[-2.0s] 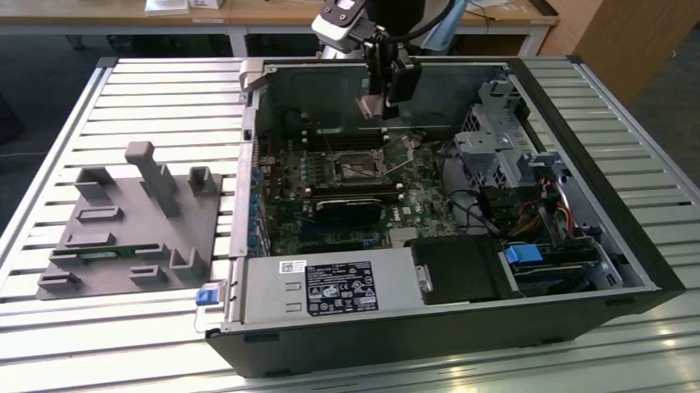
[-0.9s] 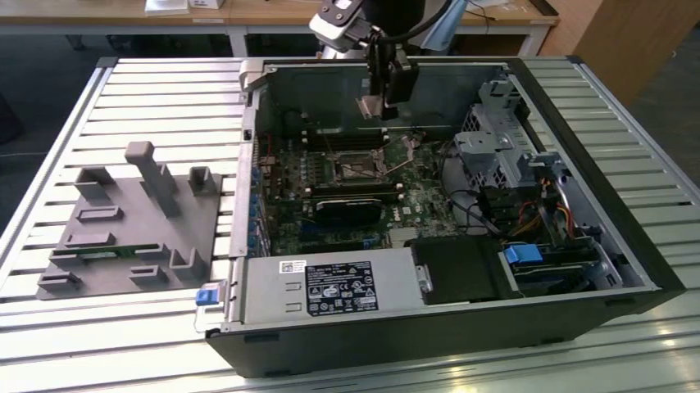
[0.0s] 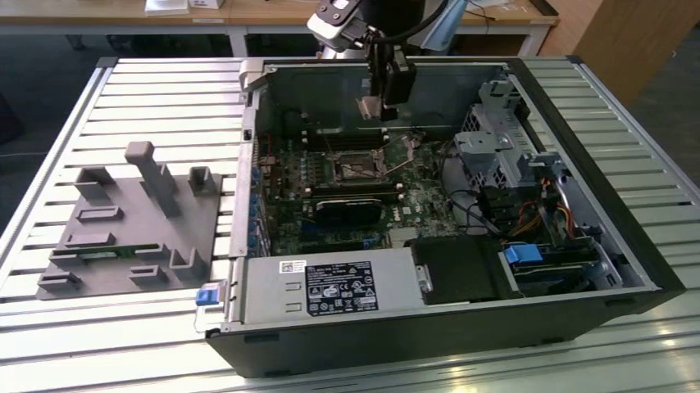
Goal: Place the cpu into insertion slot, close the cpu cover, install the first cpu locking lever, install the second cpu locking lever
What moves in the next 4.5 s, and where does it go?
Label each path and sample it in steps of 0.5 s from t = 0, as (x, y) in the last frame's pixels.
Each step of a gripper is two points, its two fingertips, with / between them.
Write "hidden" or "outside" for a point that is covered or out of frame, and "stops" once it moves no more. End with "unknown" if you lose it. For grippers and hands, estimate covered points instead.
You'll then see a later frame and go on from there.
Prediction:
square silver CPU: (374, 107) (374, 108) (374, 110) (373, 113) (373, 117) (372, 120) stops
gripper: (386, 128)/(378, 108) (385, 130)/(379, 109) (384, 132)/(379, 111) (383, 136)/(378, 116) (383, 140)/(377, 119) stops

